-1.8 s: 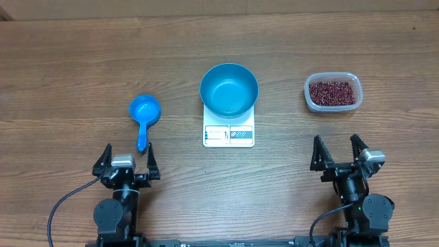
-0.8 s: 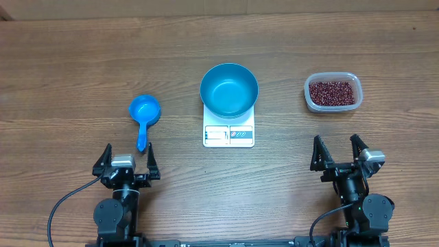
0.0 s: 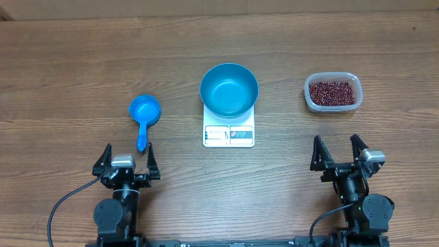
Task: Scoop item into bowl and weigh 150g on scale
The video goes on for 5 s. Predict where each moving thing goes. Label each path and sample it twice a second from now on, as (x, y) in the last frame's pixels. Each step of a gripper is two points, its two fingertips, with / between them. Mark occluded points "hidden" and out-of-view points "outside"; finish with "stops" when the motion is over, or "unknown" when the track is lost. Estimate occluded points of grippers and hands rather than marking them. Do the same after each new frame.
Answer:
robot's left gripper: (112, 145)/(150, 144) (112, 145)/(150, 144) (112, 145)/(150, 144) (112, 145)/(150, 144) (112, 147)/(150, 147) (109, 135)/(148, 135) (108, 108)/(146, 109) (105, 108)/(140, 108) (108, 109)/(142, 109) (112, 110)/(144, 110) (117, 110)/(148, 111)

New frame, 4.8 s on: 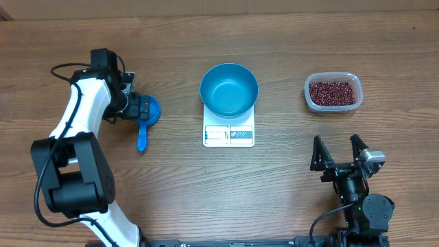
robot's left gripper: (117, 115)/(148, 114) (117, 103)/(147, 108) (119, 99)/(148, 107) (123, 102)/(151, 109) (124, 104)/(152, 111) (125, 105)/(152, 111) (125, 106)/(153, 113) (129, 107)/(150, 112) (135, 108)/(144, 110) (138, 109)/(140, 109) (140, 111)/(140, 111)

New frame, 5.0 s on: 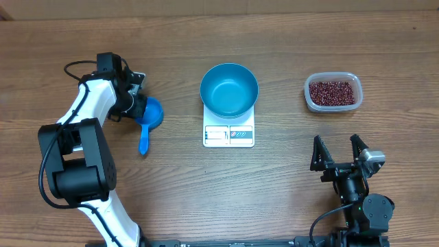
blue measuring scoop: (147, 121) (142, 107) (143, 81) (166, 84) (190, 88) (207, 94) (223, 100) (239, 107) (242, 105) (246, 101) (244, 97)
robot's left gripper: (140, 111)/(140, 111) (133, 98)/(133, 98) (132, 81)/(132, 81) (137, 93)/(137, 93) (170, 95)/(170, 95) (202, 102)/(202, 102) (215, 107)/(216, 107) (215, 108)/(216, 107) (218, 106)/(218, 106) (226, 106)/(227, 106) (224, 107)/(224, 106)
robot's right gripper: (318, 137)/(352, 136) (318, 137)/(352, 136) (318, 137)/(352, 136) (318, 137)/(352, 136) (318, 137)/(352, 136) (318, 137)/(352, 136) (318, 137)/(352, 136) (318, 137)/(352, 135) (316, 137)/(345, 134) (320, 120)/(349, 119) (288, 97)/(301, 93)

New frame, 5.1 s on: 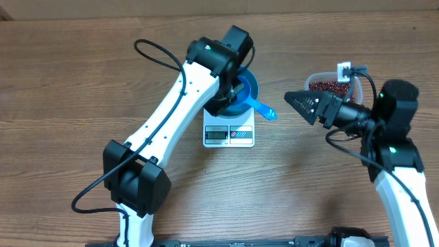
blue measuring scoop: (244, 96) (233, 84) (230, 81) (235, 82) (240, 83) (245, 84) (243, 84) (243, 84) (243, 84) (243, 84) (244, 88)
robot's left gripper: (222, 105)/(222, 105) (211, 95)/(211, 94) (210, 96)/(210, 96) (217, 99)/(217, 98) (226, 103)/(226, 103) (227, 104)/(228, 104) (227, 103)/(227, 103) (226, 103)/(226, 103) (223, 108)/(228, 97) (216, 117)/(231, 85) (201, 108)/(221, 74)
robot's right gripper: (287, 96)/(296, 93) (281, 86)/(285, 99) (252, 79)/(262, 96) (249, 75)/(260, 91) (251, 75)/(262, 91) (255, 81)/(260, 87) (257, 84)/(258, 85) (257, 85)/(257, 85) (257, 85)/(257, 85) (257, 85)/(257, 85) (259, 88)/(259, 88)

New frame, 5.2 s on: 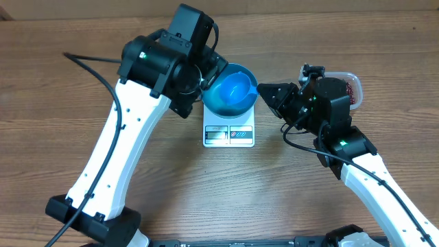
blue measuring scoop: (245, 89) (245, 89) (245, 89) (278, 92) (311, 94) (340, 96) (348, 98) (347, 100) (346, 103) (344, 106) (343, 109)
robot's left gripper: (190, 103)/(216, 70) (170, 90)/(208, 72) (163, 83)/(204, 75) (163, 81)/(204, 76) (163, 78)/(205, 76) (192, 86)/(222, 92) (226, 95)/(226, 95) (227, 98)/(227, 98) (241, 125)/(241, 125) (245, 124)/(245, 124) (236, 130)/(236, 130)
robot's right gripper: (260, 88)/(260, 88) (260, 88)/(260, 88) (260, 88)/(260, 88) (276, 90)/(276, 90) (326, 96)/(326, 96) (352, 95)/(352, 95) (355, 97)/(355, 97) (355, 98)/(355, 98) (352, 100)/(352, 100) (349, 102)/(349, 103) (348, 104)/(348, 104)

